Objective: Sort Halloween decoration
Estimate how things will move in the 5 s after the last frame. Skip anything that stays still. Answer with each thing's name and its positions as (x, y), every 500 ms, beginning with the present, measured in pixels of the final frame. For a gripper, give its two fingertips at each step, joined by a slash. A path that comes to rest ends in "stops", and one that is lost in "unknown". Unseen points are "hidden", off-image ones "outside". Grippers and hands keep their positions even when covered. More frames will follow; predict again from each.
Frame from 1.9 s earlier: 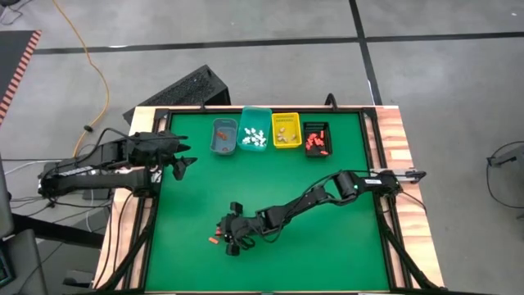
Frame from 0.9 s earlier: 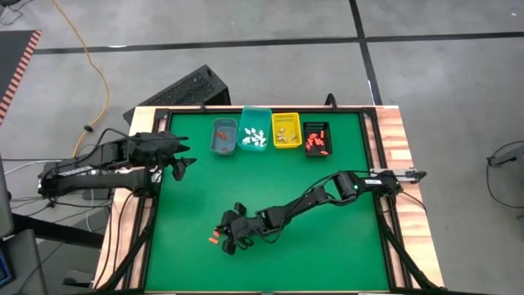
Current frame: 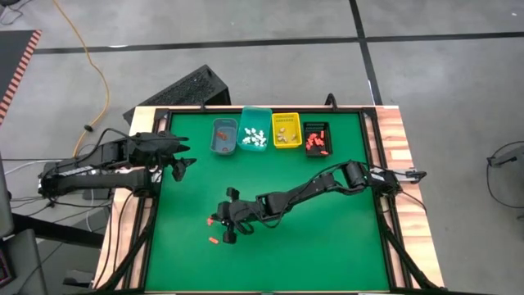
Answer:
small red decoration piece: (210, 221) (210, 221) (210, 221) hidden hidden (207, 219) (207, 213) (208, 191) (220, 169) hidden hidden
robot's right gripper: (212, 218)/(212, 217) (208, 217)/(207, 205) (206, 221)/(205, 210) (203, 228)/(201, 217) (211, 227)/(210, 220) (211, 226)/(211, 222) (206, 217)/(206, 215) (203, 191)/(203, 188) (219, 171)/(219, 168) (235, 152)/(235, 149) (275, 140)/(276, 138)

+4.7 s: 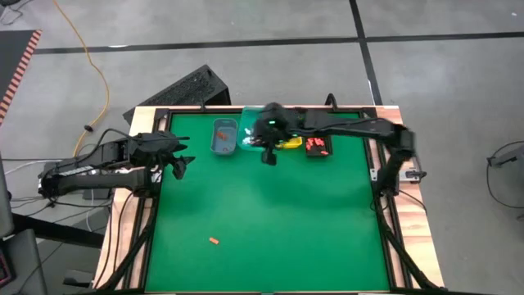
robot's right gripper: (252, 144)/(252, 143) (294, 134)/(295, 133) (314, 133)/(317, 132) (313, 132)/(319, 130) (303, 135)/(311, 131) (277, 154)/(282, 147) (246, 190)/(249, 181) (217, 222)/(220, 212) (209, 237)/(212, 226) (211, 243)/(214, 232) (208, 241)/(211, 230)

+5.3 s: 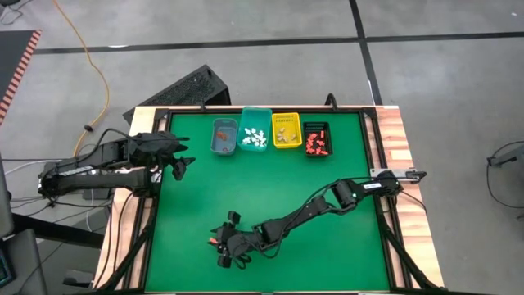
small orange cylindrical piece: (214, 240) (214, 240) (214, 240) (214, 237) (214, 236) (210, 229) (208, 231) (209, 237) (218, 229) (231, 216) (252, 196)
robot's left gripper: (189, 149)/(195, 159) (189, 149)/(195, 159) (189, 149)/(195, 159) (188, 149)/(195, 159) (188, 149)/(195, 159) (188, 149)/(195, 159) (188, 149)/(195, 159) (188, 149)/(195, 159) (187, 146)/(194, 156) (185, 141)/(194, 150) (184, 140)/(193, 148)
robot's right gripper: (208, 242)/(211, 232) (209, 246)/(212, 236) (214, 245)/(217, 236) (218, 241)/(219, 239) (214, 237)/(215, 237) (209, 234)/(210, 234) (209, 226)/(209, 225) (200, 244)/(200, 244) (210, 239)/(210, 239) (233, 217)/(233, 217) (246, 197)/(246, 197)

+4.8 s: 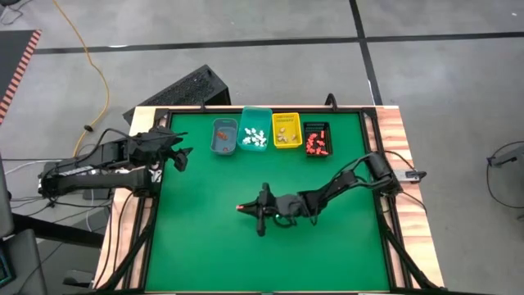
small orange cylindrical piece: (241, 207) (269, 179) (297, 151) (307, 145) (313, 143) hidden hidden (315, 146) stops
robot's left gripper: (184, 140)/(193, 148) (182, 138)/(192, 146) (182, 137)/(192, 146) (182, 137)/(191, 146) (182, 138)/(192, 146) (183, 138)/(192, 146) (202, 153)/(203, 163) (195, 131)/(197, 141) (181, 126)/(184, 135) (178, 138)/(178, 147) (187, 150)/(187, 159)
robot's right gripper: (239, 208)/(239, 208) (266, 178)/(266, 177) (296, 149)/(296, 149) (318, 132)/(318, 132) (315, 134)/(319, 133) (309, 132)/(316, 130) (295, 155)/(297, 151) (312, 156)/(309, 150) (353, 146)/(350, 139) (359, 150)/(356, 143) (335, 164)/(335, 158)

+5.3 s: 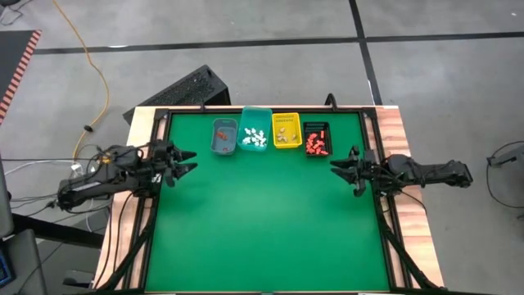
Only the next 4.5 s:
robot's left gripper: (196, 155)/(196, 164) (203, 165)/(204, 175) stops

